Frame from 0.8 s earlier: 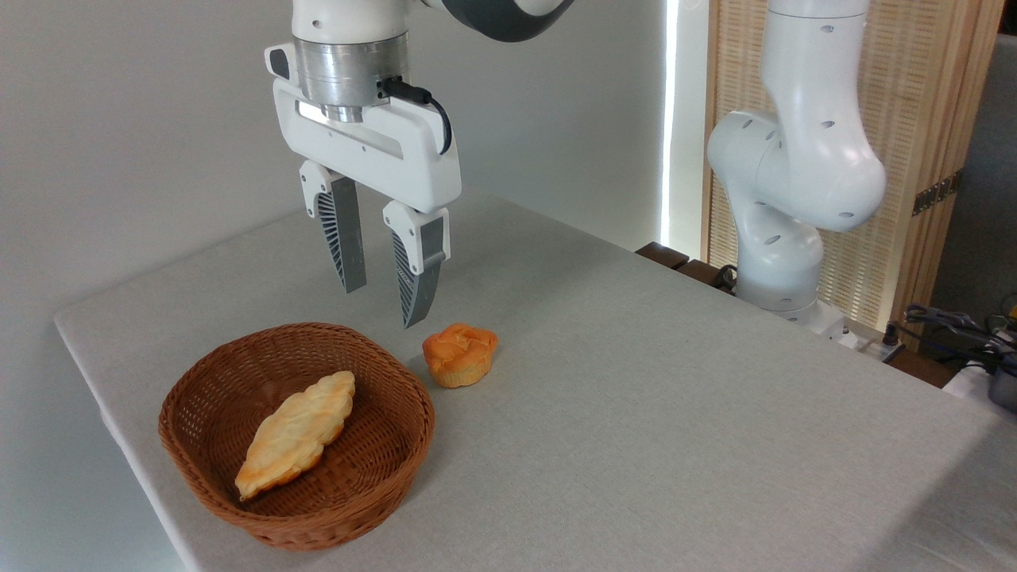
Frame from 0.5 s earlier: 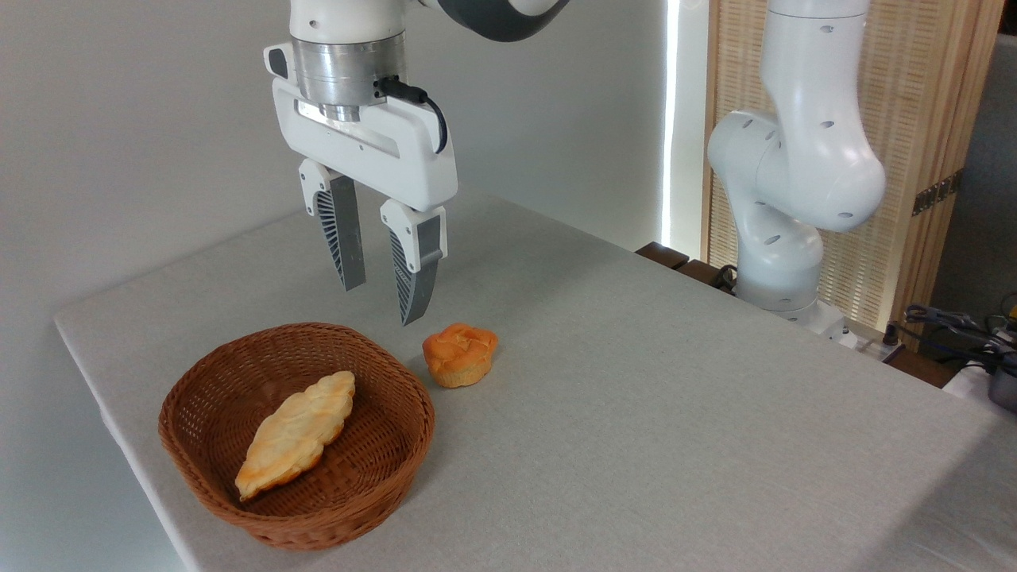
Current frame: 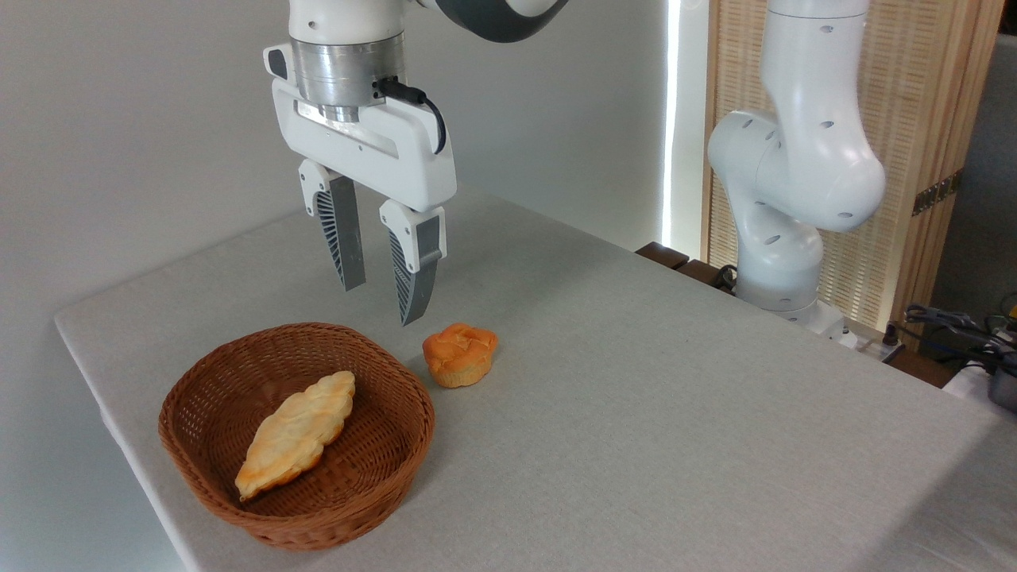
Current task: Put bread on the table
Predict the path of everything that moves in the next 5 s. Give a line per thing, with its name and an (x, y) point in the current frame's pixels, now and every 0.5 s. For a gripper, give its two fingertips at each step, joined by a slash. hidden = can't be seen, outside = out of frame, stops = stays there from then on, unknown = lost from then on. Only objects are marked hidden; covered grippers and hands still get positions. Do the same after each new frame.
long golden croissant: (296, 434) (296, 434) (296, 434) (296, 434) (296, 434) (295, 435) (294, 438) (281, 414) (308, 353) (412, 303) (447, 307)
robot gripper: (354, 288)/(413, 323) (354, 294)/(410, 329) (334, 324)/(390, 359) (299, 370)/(359, 403) (280, 402)/(339, 433) (283, 410)/(338, 441) (288, 412)/(332, 438) (276, 390)/(317, 411) (300, 327)/(341, 349) (401, 276)/(441, 300) (440, 279)/(478, 303)

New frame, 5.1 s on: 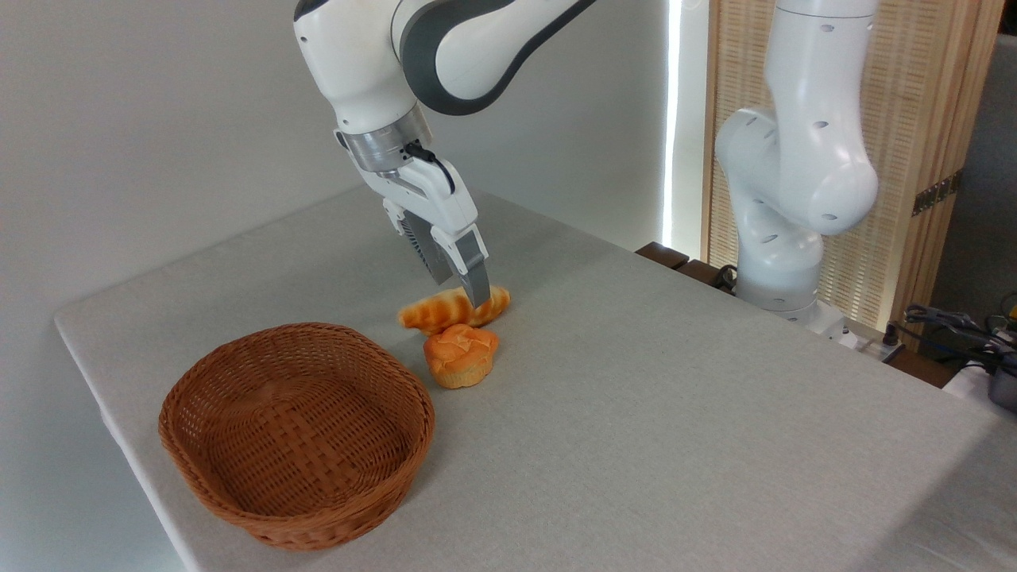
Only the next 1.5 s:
robot gripper: (445, 281)/(481, 305) (415, 270)/(453, 297) (378, 267)/(427, 305) (385, 288)/(443, 324)

